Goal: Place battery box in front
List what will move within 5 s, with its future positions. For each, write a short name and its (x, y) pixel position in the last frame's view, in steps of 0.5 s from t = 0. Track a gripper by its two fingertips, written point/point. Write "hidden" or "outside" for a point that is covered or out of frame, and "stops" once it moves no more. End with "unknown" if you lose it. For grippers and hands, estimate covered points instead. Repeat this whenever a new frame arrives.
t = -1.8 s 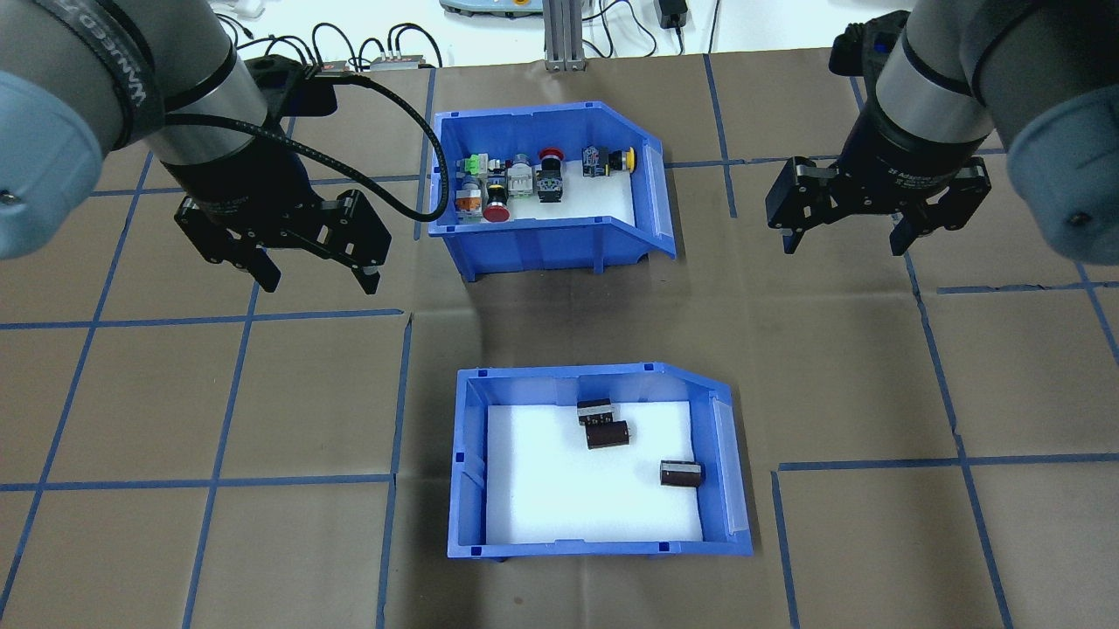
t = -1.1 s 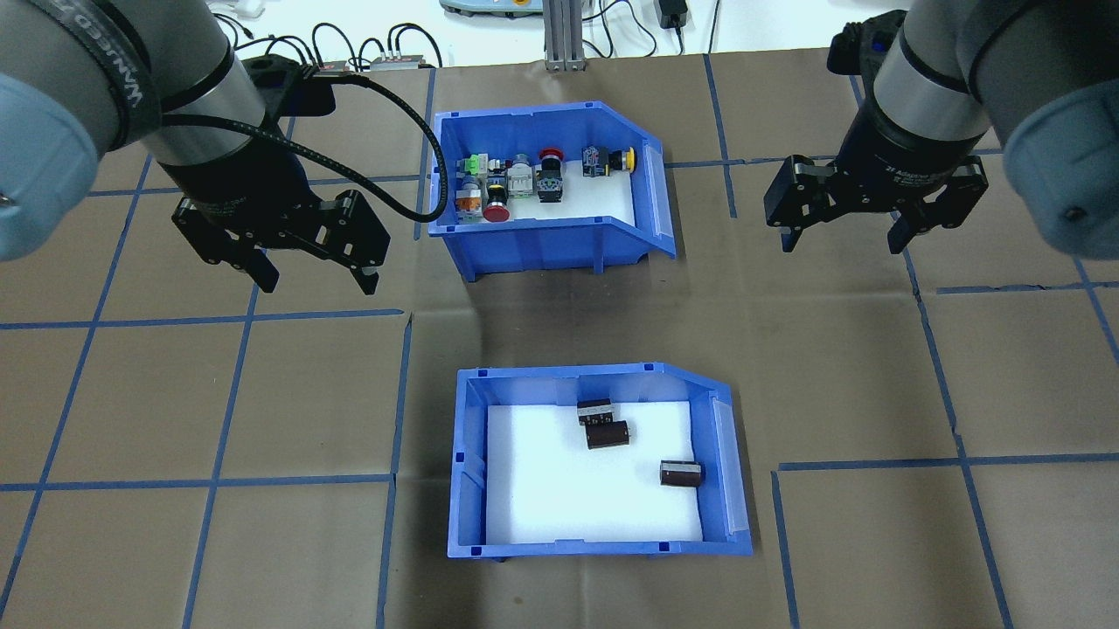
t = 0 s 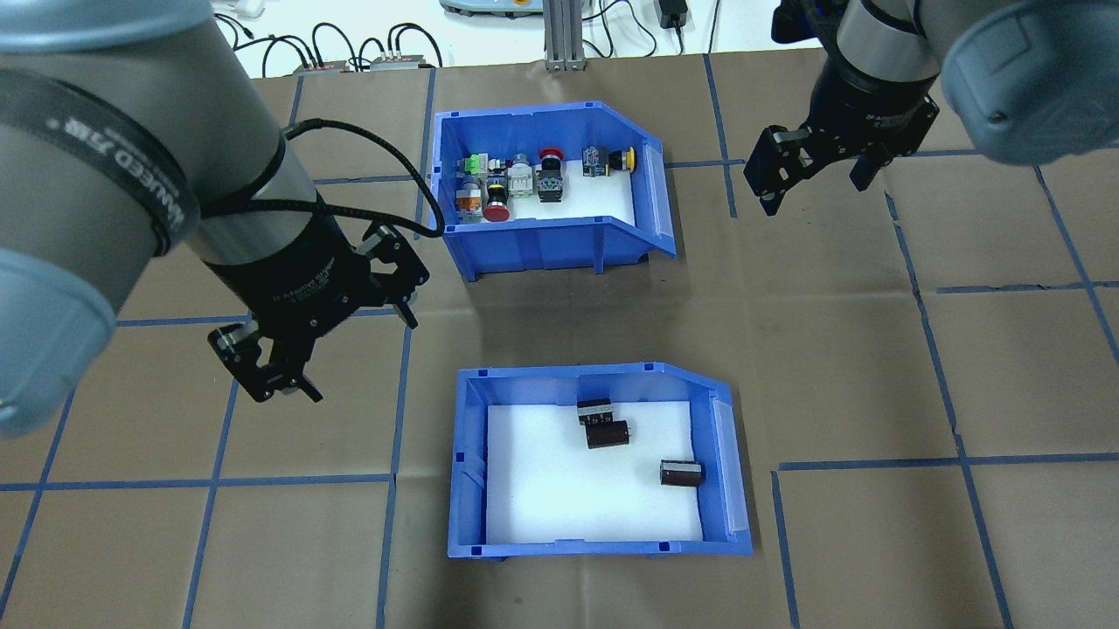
blue bin with black batteries: (598, 461) (598, 461) (598, 461) (598, 461) (598, 461) (598, 461) (598, 457) (571, 446) (535, 427) (508, 395) (472, 327)
blue bin with colored push buttons: (551, 189) (551, 189) (551, 189) (551, 189) (551, 189) (551, 189) (551, 189) (553, 196) (580, 138) (686, 93) (811, 107)
robot's left gripper: (319, 391)/(405, 327) (433, 505)/(475, 415) (539, 584)/(545, 489) (560, 603)/(558, 512) (560, 595)/(559, 530) (572, 551)/(572, 542) (574, 546)/(574, 546) (543, 531)/(543, 531) (508, 515)/(508, 515) (475, 477)/(475, 477) (431, 403)/(431, 403)
robot's right gripper: (768, 207)/(852, 185) (702, 170)/(762, 125) (586, 189)/(623, 133) (512, 233)/(525, 171) (510, 266)/(516, 208) (517, 280)/(518, 225) (523, 262)/(523, 245) (525, 245)/(525, 242) (550, 182)/(550, 179) (662, 133)/(662, 131) (801, 140)/(800, 137)

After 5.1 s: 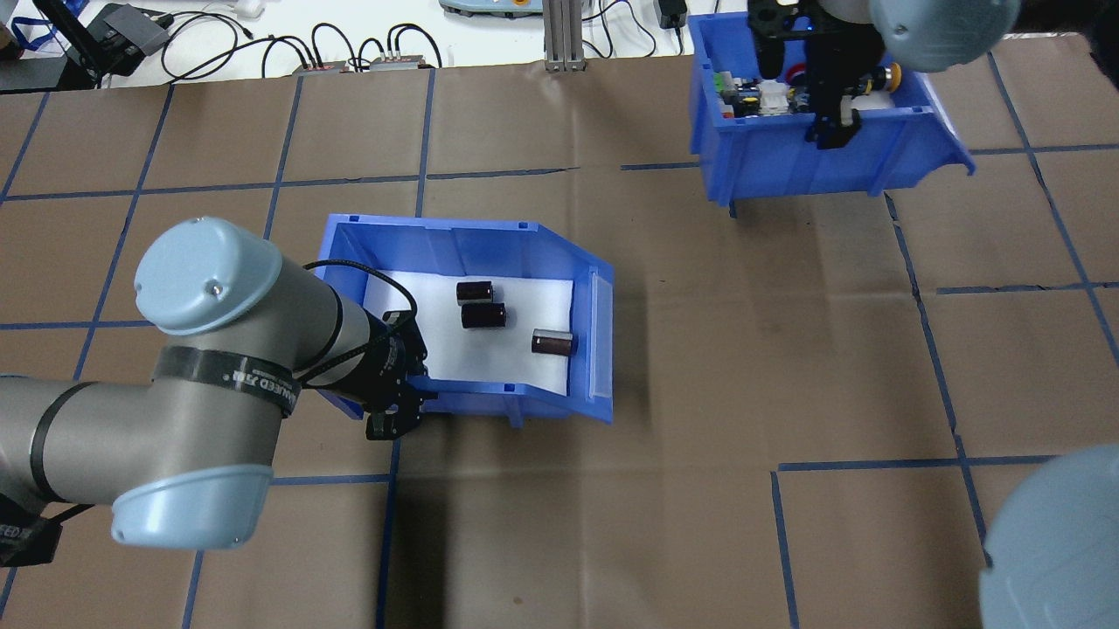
blue bin with black batteries: (469, 320) (491, 241) (532, 185) (557, 180) (572, 179) stops
blue bin with colored push buttons: (823, 108) (895, 177) (913, 225) (917, 229) (920, 231) (920, 231) (916, 256) (893, 299) (832, 342) (746, 373) (675, 392)
robot's left gripper: (431, 396)/(431, 396) (461, 306)/(461, 306) (506, 246)/(506, 246) (539, 235)/(539, 235) (549, 256)/(549, 207) (528, 240)/(530, 183) (414, 232)/(447, 166) (275, 236)/(353, 185) (232, 205)/(321, 203) (241, 206)/(325, 216) (246, 211)/(326, 229)
robot's right gripper: (815, 144)/(814, 141) (898, 225)/(898, 222) (918, 279)/(917, 275) (922, 284)/(920, 280) (925, 285)/(924, 281) (926, 285)/(924, 281) (923, 310)/(922, 305) (905, 374)/(904, 369) (818, 417)/(817, 412) (729, 458)/(728, 453) (647, 483)/(646, 477)

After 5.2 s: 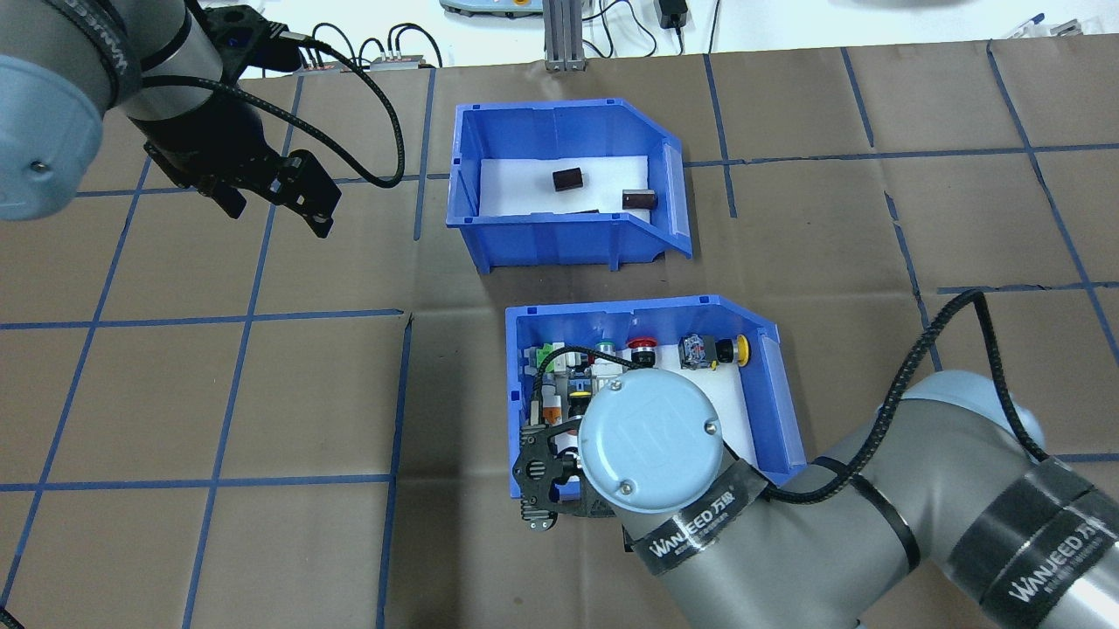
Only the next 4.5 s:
blue bin with colored push buttons: (650, 398) (635, 407) (635, 415) stops
robot's right gripper: (629, 486)/(629, 480) (609, 492)/(608, 480) (607, 535)/(605, 451) (613, 516)/(613, 433) (632, 450)/(641, 366) (726, 348)/(756, 275) (805, 261)/(874, 216) (784, 177)/(872, 165) (767, 174)/(855, 181) (772, 178)/(861, 184)

